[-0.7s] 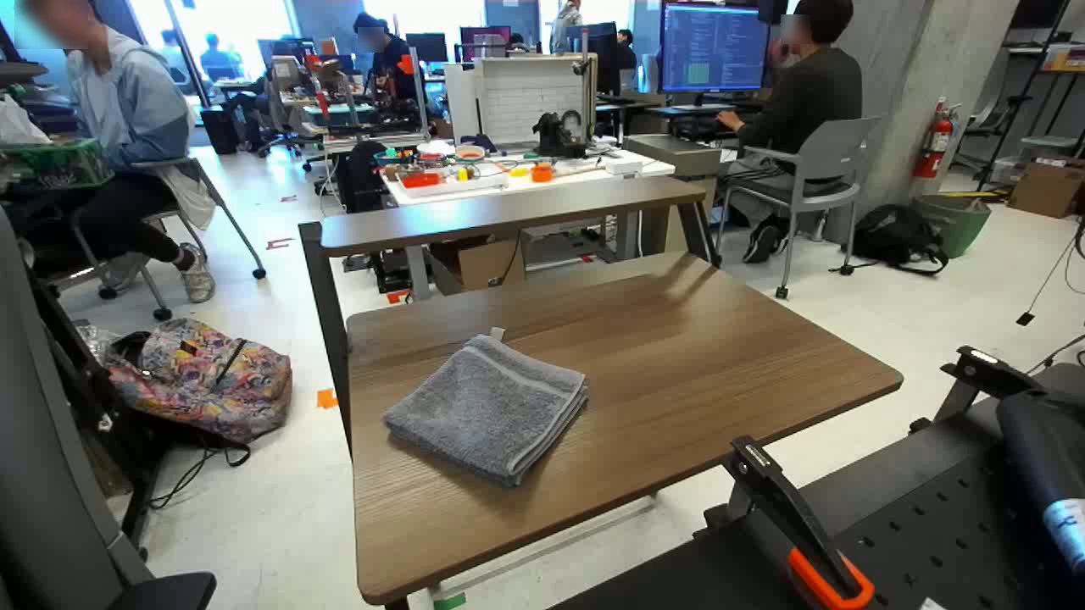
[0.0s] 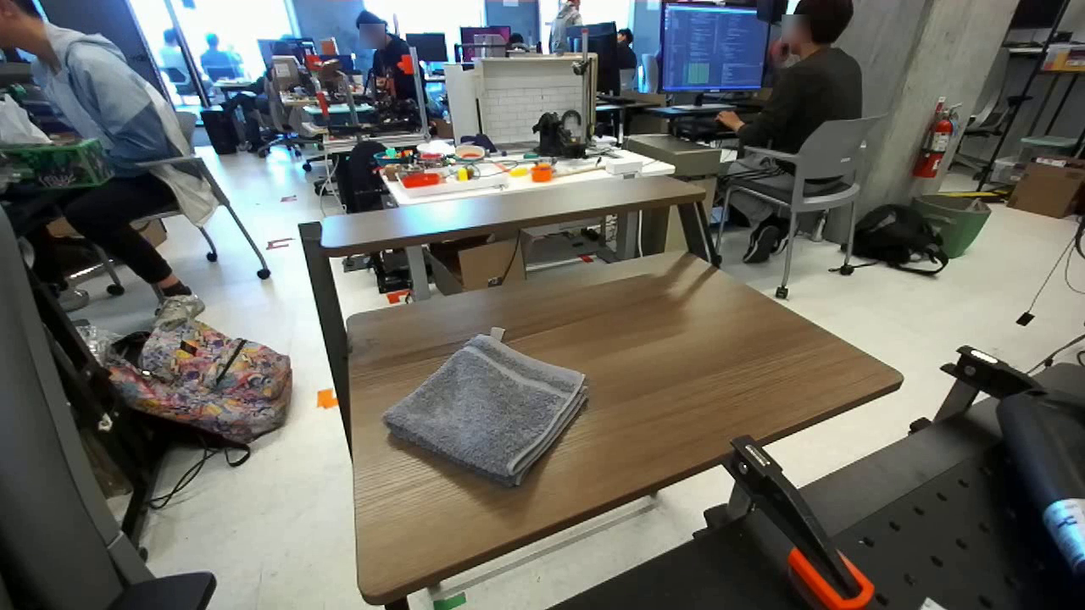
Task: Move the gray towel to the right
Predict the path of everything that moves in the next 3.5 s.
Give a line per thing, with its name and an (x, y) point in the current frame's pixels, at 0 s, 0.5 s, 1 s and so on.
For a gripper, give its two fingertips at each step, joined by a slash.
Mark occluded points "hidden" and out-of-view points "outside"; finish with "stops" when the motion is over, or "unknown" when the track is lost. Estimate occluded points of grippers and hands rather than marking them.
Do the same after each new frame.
gray folded towel: (487, 408) (487, 408) (487, 408) (487, 408) (487, 408) (498, 399) (524, 380) (549, 361)
gripper: outside/(779, 17) outside/(779, 17) (827, 89)/(712, 123) (682, 229)/(591, 268) (570, 318)/(491, 354) (534, 368)/(464, 405) (544, 369)/(482, 405) (569, 345)/(512, 378)

